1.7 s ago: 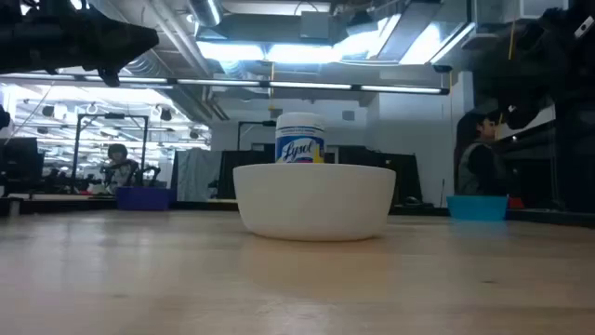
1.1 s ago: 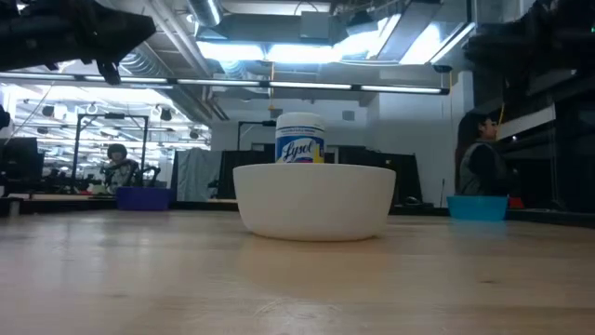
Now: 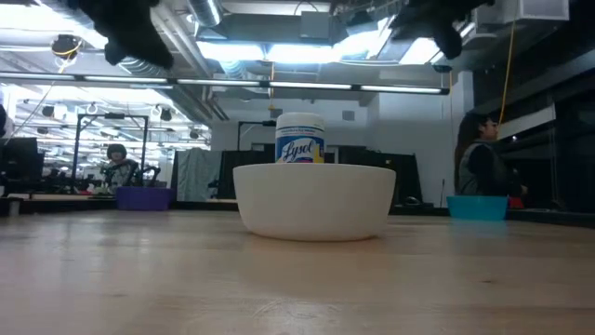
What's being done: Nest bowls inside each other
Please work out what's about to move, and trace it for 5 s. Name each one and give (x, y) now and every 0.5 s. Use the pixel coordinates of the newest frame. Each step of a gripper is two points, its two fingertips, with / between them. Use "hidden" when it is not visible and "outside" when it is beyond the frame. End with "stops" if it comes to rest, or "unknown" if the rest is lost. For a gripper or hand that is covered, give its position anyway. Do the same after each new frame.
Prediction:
translucent teal bowl: (477, 207) (477, 207) (477, 207) (477, 207) (477, 207) (477, 207) (477, 207) (477, 207) (475, 207) (457, 206) (389, 148)
robot's left gripper: (175, 73)/(176, 69) (190, 105)/(191, 102) (179, 74)/(181, 68) (177, 73)/(180, 66) (177, 71)/(179, 63) stops
robot's right gripper: (386, 35)/(390, 44) (372, 110)/(379, 118) (458, 114)/(468, 115) (459, 160)/(471, 162) (449, 166)/(464, 169) (456, 187)/(471, 190) (445, 166)/(458, 167) (445, 193)/(461, 193) (447, 198)/(459, 198) (445, 197)/(445, 197) (362, 131)/(363, 131)

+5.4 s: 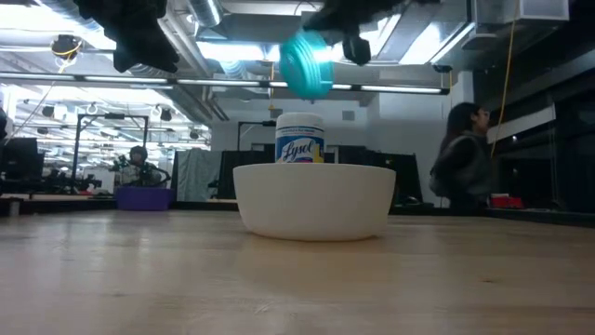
white bowl: (314, 201) (314, 201) (314, 201) (331, 201) stops
translucent teal bowl: (306, 65) (290, 72) (318, 140) (336, 165) hidden hidden hidden hidden hidden hidden hidden
robot's left gripper: (177, 70)/(179, 62) (177, 70)/(179, 62) (177, 70)/(178, 61) (177, 69)/(178, 60) (177, 69)/(178, 60) (176, 70)/(177, 61) (170, 74)/(171, 66) stops
robot's right gripper: (305, 31)/(305, 31) (280, 13)/(280, 13) (295, 89)/(295, 89) (322, 129)/(322, 130) (290, 83)/(301, 113) outside outside outside outside outside outside

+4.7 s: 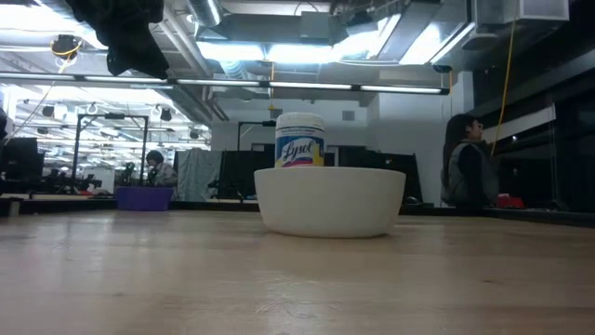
red bowl: hidden hidden hidden (348, 96) (348, 114) (349, 145) (341, 168) (335, 175) (333, 173) stops
robot's right gripper: outside outside outside (371, 108)/(371, 109) (368, 158)/(368, 158) (377, 166)/(378, 168) (343, 130)/(354, 146) (334, 123)/(345, 140) (340, 147)/(341, 147) (346, 153)/(346, 153) (312, 95)/(317, 105)

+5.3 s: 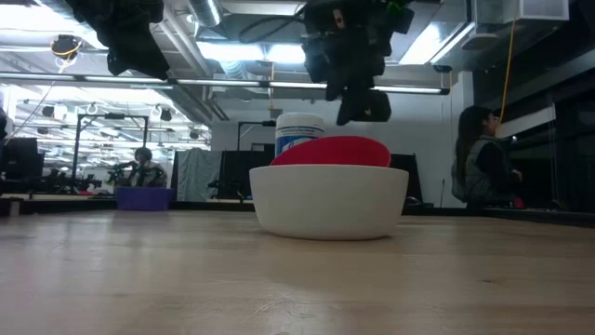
red bowl: (331, 171) (331, 171) (313, 121) (325, 162) hidden hidden hidden hidden hidden hidden hidden
robot's left gripper: (167, 78)/(169, 71) (167, 79)/(169, 71) (167, 79)/(168, 71) (167, 79)/(169, 71) (167, 79)/(169, 71) (151, 92)/(151, 84) outside outside outside outside outside
robot's right gripper: (332, 105)/(343, 127) (334, 131)/(342, 148) (332, 143)/(332, 143) (342, 154)/(342, 154) (330, 142)/(339, 157) (243, 9)/(247, 33) outside outside outside outside outside

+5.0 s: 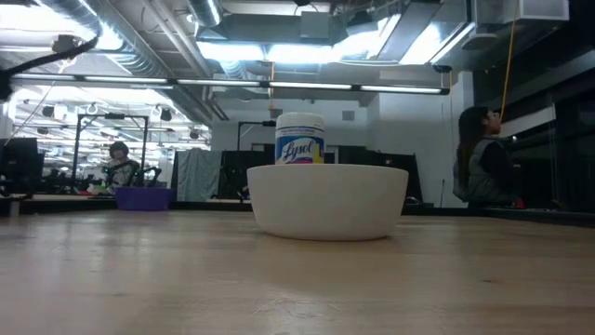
green bowl: hidden (165, 59) (229, 81) (293, 104) (309, 138) (313, 148) (318, 177) (319, 183) stops
robot's left gripper: outside (167, 95)/(167, 95) (258, 78)/(258, 78) (291, 125)/(291, 125) (295, 154)/(295, 154) (296, 153)/(296, 152) (318, 135)/(324, 119) (224, 144)/(231, 141) (163, 151)/(169, 150) (148, 165)/(156, 163) (147, 181)/(153, 180)

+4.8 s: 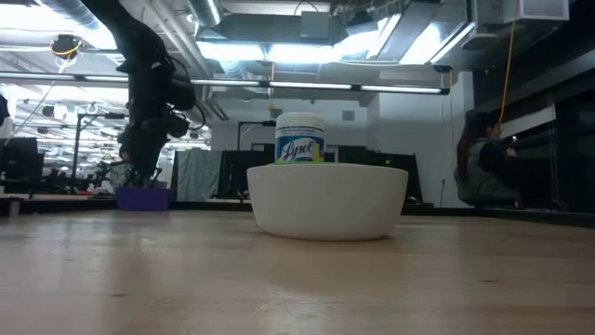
purple bowl: (143, 198) (142, 196) (140, 189) (136, 196) (136, 196) (136, 196) (171, 161) (215, 116) (254, 112) (291, 119) (321, 124)
robot's left gripper: (146, 175)/(152, 174) (151, 186)/(157, 186) (148, 191)/(151, 192) (146, 184)/(150, 185) (145, 185)/(150, 185) (147, 185)/(151, 185) (145, 187)/(145, 187) (212, 103)/(212, 103) (246, 15)/(246, 15) (286, 60)/(286, 60) (293, 101)/(293, 101)

